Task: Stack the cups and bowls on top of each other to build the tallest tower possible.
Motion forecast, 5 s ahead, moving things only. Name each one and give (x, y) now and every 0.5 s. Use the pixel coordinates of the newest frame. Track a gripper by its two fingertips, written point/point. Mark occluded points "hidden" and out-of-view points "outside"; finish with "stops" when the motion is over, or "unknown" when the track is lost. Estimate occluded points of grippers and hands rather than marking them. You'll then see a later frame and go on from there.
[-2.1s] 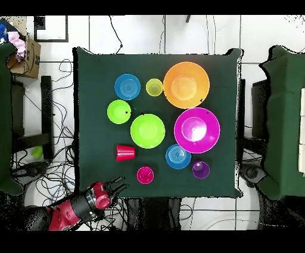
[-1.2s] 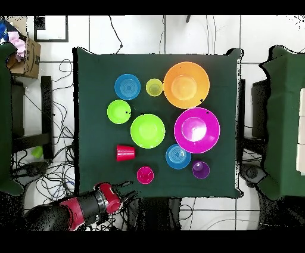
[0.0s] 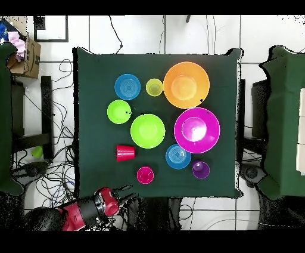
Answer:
gripper: (131, 186)/(135, 192) (128, 186)/(131, 192) (122, 188)/(124, 193) (114, 182)/(116, 187) (106, 175)/(107, 180) (104, 173)/(104, 179) (104, 172)/(103, 177) (100, 169)/(99, 175) (98, 165)/(96, 171) (98, 164)/(97, 169) (97, 155)/(99, 157)

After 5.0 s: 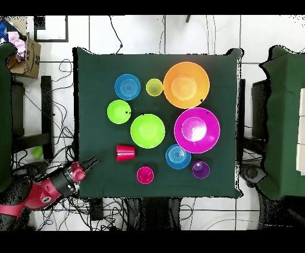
gripper: (97, 155)/(99, 158) (96, 154)/(98, 156) (99, 156)/(101, 158) (102, 157)/(103, 160) (108, 166)/(109, 170) (108, 168)/(109, 172) (108, 169)/(109, 173) (108, 169)/(108, 173) (105, 169)/(105, 172) (102, 167)/(102, 170) (97, 167)/(96, 170)

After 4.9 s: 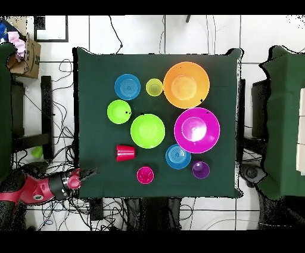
gripper: (97, 167)/(97, 170) (96, 160)/(96, 163) (101, 162)/(100, 165) (106, 164)/(105, 166) (106, 164)/(105, 166) (102, 161)/(101, 164) (103, 161)/(102, 165) (111, 162)/(110, 164) (117, 160)/(116, 163) (121, 161)/(119, 163) (121, 160)/(119, 163)

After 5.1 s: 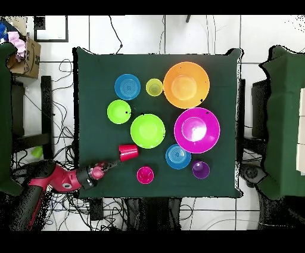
gripper: (121, 160)/(119, 162) (119, 158)/(117, 161) (113, 156)/(111, 160) (111, 154)/(110, 158) (113, 153)/(112, 157) (115, 154)/(114, 158) (116, 154)/(114, 158) (117, 154)/(116, 158) (121, 154)/(119, 157) stops

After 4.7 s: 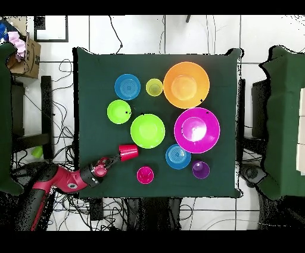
red plastic cup: (128, 152) (128, 152) (128, 152) (129, 155) (131, 156) (132, 156) (132, 156) (134, 153) (135, 152) (134, 153) (133, 154)
medium green bowl: (148, 131) (148, 131) (148, 131) (148, 131) (148, 131) (148, 131) (148, 131) (151, 126) stops
gripper: (121, 154)/(120, 157) (121, 152)/(120, 155) (124, 151)/(123, 154) (129, 154)/(128, 157) (133, 156)/(131, 159) stops

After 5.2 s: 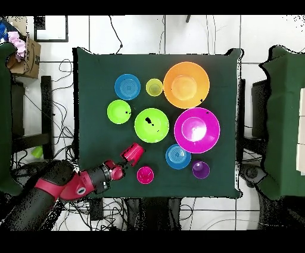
red plastic cup: (133, 154) (137, 158) (128, 154) (108, 153) (106, 148) (121, 140) (127, 144) (125, 154) (132, 158) (141, 154) (148, 148)
gripper: (134, 160)/(134, 160) (141, 164)/(141, 164) (136, 159)/(136, 159) (114, 157)/(114, 157) (115, 150)/(115, 150) (132, 143)/(132, 143) (137, 146)/(137, 146) (134, 158)/(134, 158) (140, 164)/(140, 164) (152, 156)/(152, 156) (153, 151)/(153, 151)

